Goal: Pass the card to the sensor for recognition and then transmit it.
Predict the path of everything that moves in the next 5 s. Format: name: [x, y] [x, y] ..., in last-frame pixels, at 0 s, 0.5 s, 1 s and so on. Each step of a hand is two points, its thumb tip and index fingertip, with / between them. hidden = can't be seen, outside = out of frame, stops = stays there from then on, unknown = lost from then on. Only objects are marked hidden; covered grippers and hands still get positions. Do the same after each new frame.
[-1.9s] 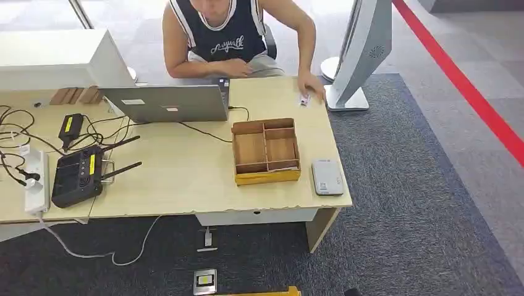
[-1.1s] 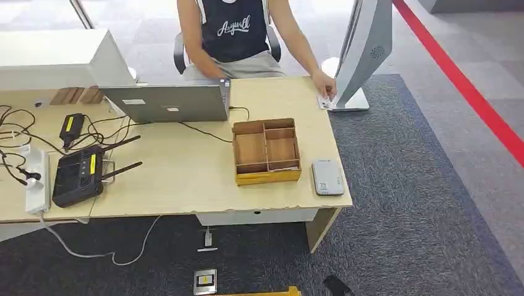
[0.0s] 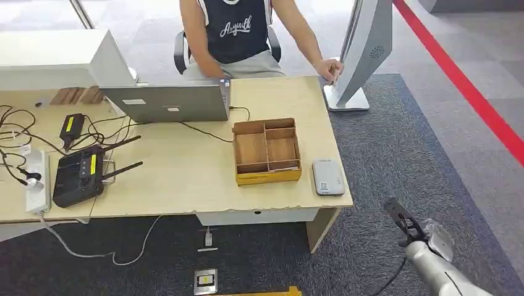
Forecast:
white ID card: [336, 76] [349, 62] [362, 48] [357, 52] [326, 84] [316, 97] [313, 101] hidden hidden hidden hidden
robot hand: [404, 229]/[427, 221] [406, 177]/[429, 162] [408, 126]/[431, 103] [384, 94]/[405, 60] [327, 94]/[342, 53] [310, 96]/[321, 58] [306, 97]/[314, 63] [308, 97]/[312, 72] [310, 97]/[310, 80] [314, 110]/[313, 96] [320, 117]/[321, 102]
human hand on the right: [332, 81]/[337, 77] [343, 64]/[351, 61] [354, 48]/[364, 45] [348, 47]/[360, 46] [319, 75]/[328, 75] [308, 88]/[315, 89] [302, 93]/[309, 96] [296, 94]/[303, 98] [291, 95]/[297, 100] [300, 101]/[306, 104] [299, 101]/[305, 103]

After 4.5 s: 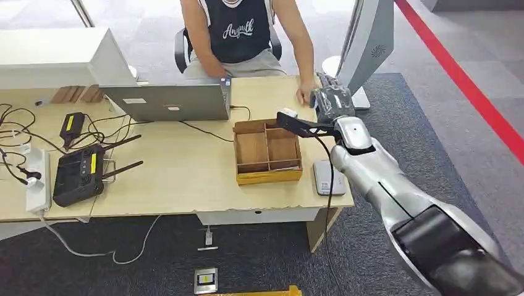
white ID card: hidden hidden hidden hidden [322, 167] [322, 167] [322, 167] [323, 168] [318, 116] [312, 75] [305, 78]
robot hand: [314, 110]/[313, 96] [320, 117]/[321, 102] [320, 138]/[322, 124] [319, 160]/[322, 146] [318, 167]/[321, 153] [318, 168]/[321, 155] [318, 168]/[321, 156] [318, 168]/[322, 156] [316, 118]/[317, 103] [313, 77]/[313, 61] [305, 84]/[305, 65]
human hand on the right: [300, 101]/[306, 104] [299, 101]/[305, 103] [299, 101]/[305, 103] [299, 101]/[305, 103] [299, 101]/[305, 103] [299, 101]/[305, 103] [298, 101]/[305, 104] [298, 101]/[305, 104] [289, 81]/[300, 89] [287, 70]/[305, 76] [296, 77]/[305, 74]

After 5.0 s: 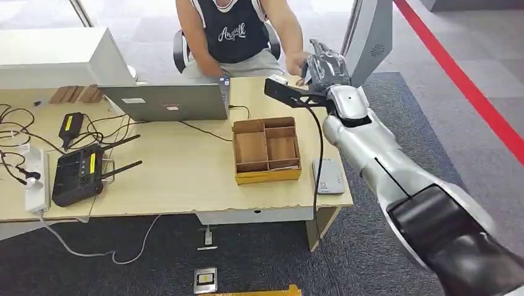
white ID card: [305, 78] [288, 84] [294, 87] [300, 93] [302, 101] stops
robot hand: [305, 84]/[305, 65] [293, 92]/[292, 67] [303, 90]/[310, 55] [322, 85]/[336, 44] [348, 78]/[370, 38] [336, 136]/[348, 87] [309, 153]/[306, 102] [297, 166]/[291, 118] [285, 180]/[276, 134] [275, 191]/[265, 147] [278, 189]/[269, 146]
human hand on the right: [296, 77]/[305, 74] [286, 83]/[294, 87] [296, 84]/[306, 89] [305, 89]/[317, 95] [306, 95]/[325, 104] stops

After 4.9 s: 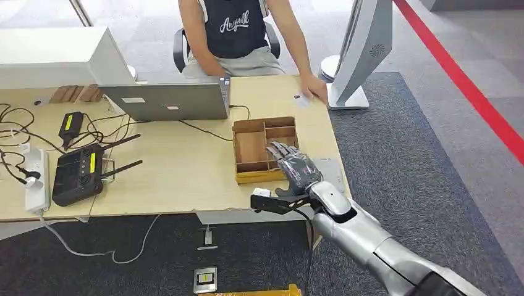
robot hand: [277, 191]/[267, 148] [283, 181]/[279, 136] [286, 177]/[287, 131] [281, 180]/[280, 135] [276, 183]/[274, 140] [273, 185]/[271, 141] [275, 184]/[273, 141] [282, 178]/[283, 138] [282, 169]/[287, 148] [279, 168]/[286, 157] [277, 169]/[283, 156]

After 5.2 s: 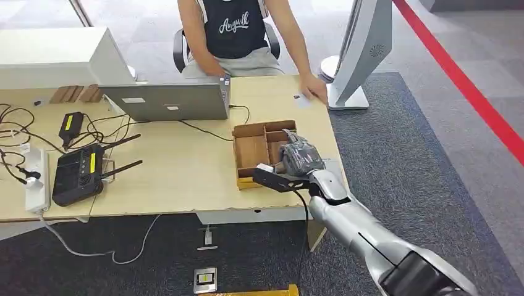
robot hand: [276, 169]/[282, 155] [276, 168]/[280, 130] [279, 163]/[282, 121] [285, 152]/[284, 105] [280, 183]/[271, 141] [274, 200]/[262, 159] [269, 209]/[256, 165] [269, 207]/[257, 162] [281, 196]/[273, 153] [285, 191]/[279, 150] [287, 187]/[283, 148]

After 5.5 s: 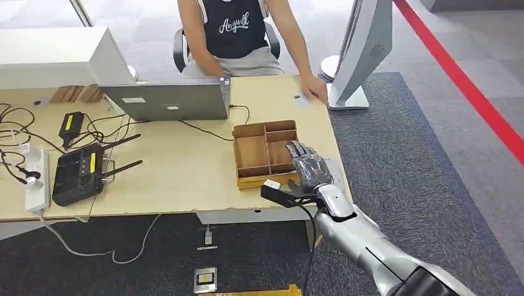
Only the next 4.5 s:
brown printed card: [285, 173] [285, 170] [285, 169] [284, 169] [285, 167] [295, 153] [307, 135] [315, 119] [333, 96] [318, 50]
robot hand: [289, 183]/[286, 146] [290, 179]/[287, 155] [289, 177]/[288, 161] [288, 176]/[287, 160] [289, 173]/[289, 157] [299, 157]/[299, 143] [311, 139]/[311, 125] [321, 122]/[319, 110] [338, 100]/[337, 86] [324, 54]/[322, 39]
human hand on the right: [308, 96]/[326, 105] [308, 96]/[326, 105] [308, 96]/[326, 105] [308, 96]/[326, 105] [308, 96]/[326, 105] [308, 96]/[325, 103] [308, 96]/[324, 102] [301, 68]/[318, 81] [300, 72]/[306, 85] [302, 56]/[310, 61]

